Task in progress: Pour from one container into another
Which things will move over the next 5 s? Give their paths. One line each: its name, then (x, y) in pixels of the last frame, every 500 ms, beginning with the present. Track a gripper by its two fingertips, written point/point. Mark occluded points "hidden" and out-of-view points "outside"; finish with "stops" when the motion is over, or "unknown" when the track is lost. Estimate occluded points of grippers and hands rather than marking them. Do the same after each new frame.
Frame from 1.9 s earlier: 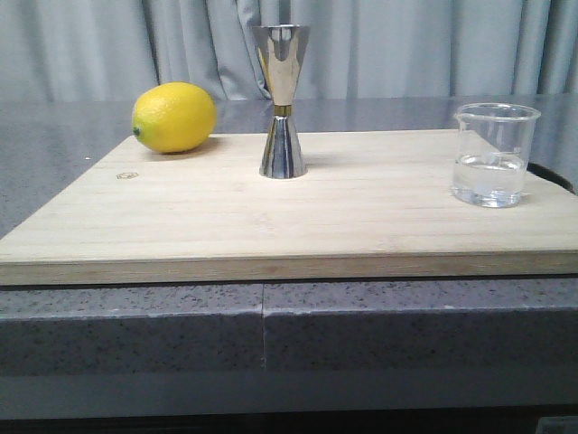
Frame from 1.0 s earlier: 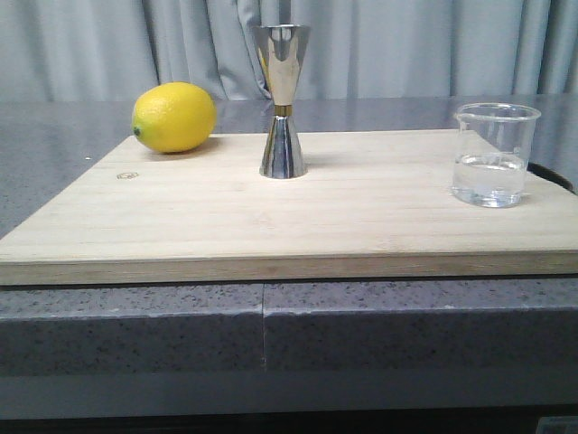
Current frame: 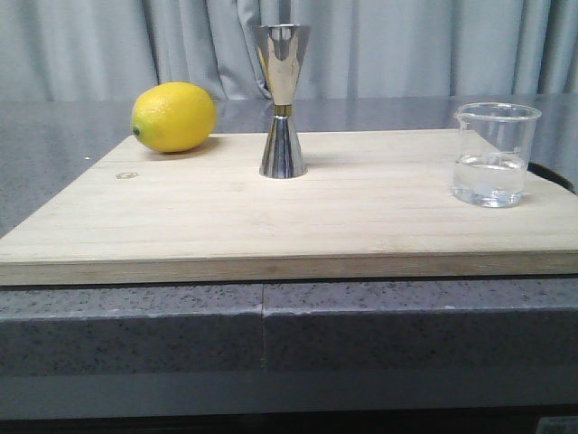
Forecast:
robot's left gripper: outside outside outside outside outside outside (34, 21)/(50, 14) (108, 58)/(114, 59) (169, 83)/(182, 90) (273, 99)/(288, 110) (308, 87)/(321, 96)

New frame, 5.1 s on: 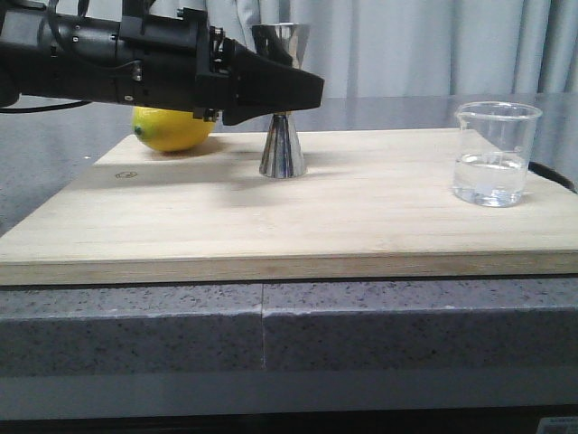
steel double-cone jigger: (282, 101) (283, 92) (289, 58) (290, 21) (305, 10) (312, 3) stops
robot's left gripper: (310, 88)/(321, 95) (313, 88)/(320, 93) (318, 47)/(327, 47) outside outside outside stops
robot's right gripper: outside outside outside outside outside outside outside outside (487, 67)/(569, 61) (474, 109)/(560, 93) (436, 143)/(519, 126)

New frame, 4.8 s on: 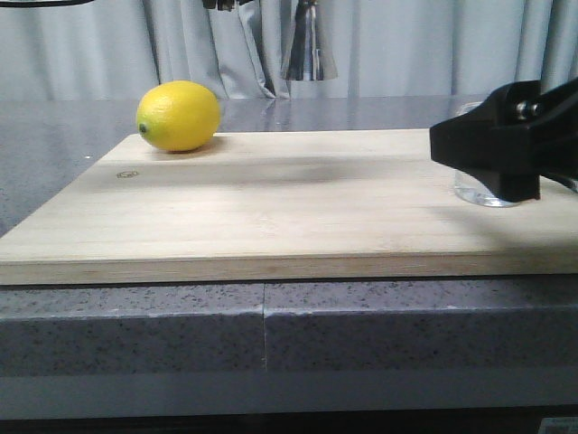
robot's right gripper: (447, 137)/(530, 118) (426, 153)/(507, 134) (425, 161)/(503, 144) (442, 158)/(488, 147) (442, 87)/(490, 81) outside outside outside outside outside outside

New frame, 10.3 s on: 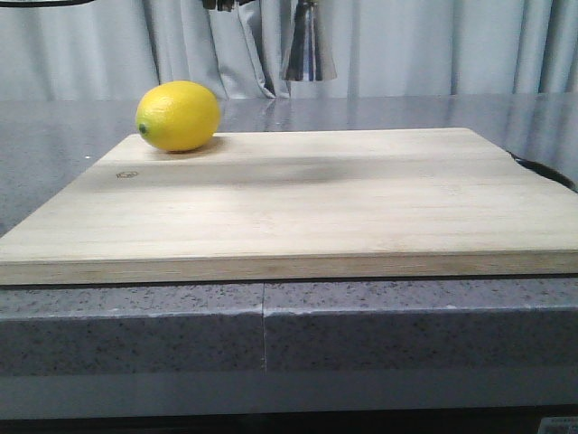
robot's right gripper: outside outside (446, 44)/(480, 40) (410, 129)/(438, 120) (405, 127)/(439, 117) (420, 57)/(473, 55) (460, 3)/(520, 5) (439, 4)/(494, 11) (550, 18)/outside outside outside

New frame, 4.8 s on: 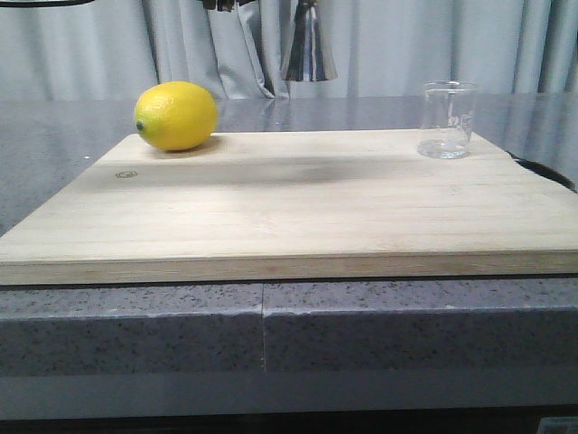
steel double-cone jigger: (308, 2) (308, 2) (308, 5) (312, 59) (309, 90) (305, 99) stops
robot's left gripper: outside outside outside (345, 35)/(354, 36) (337, 90)/(345, 92) (336, 88)/(346, 91) (327, 104)/(342, 109) (223, 51)/(246, 63) outside outside outside

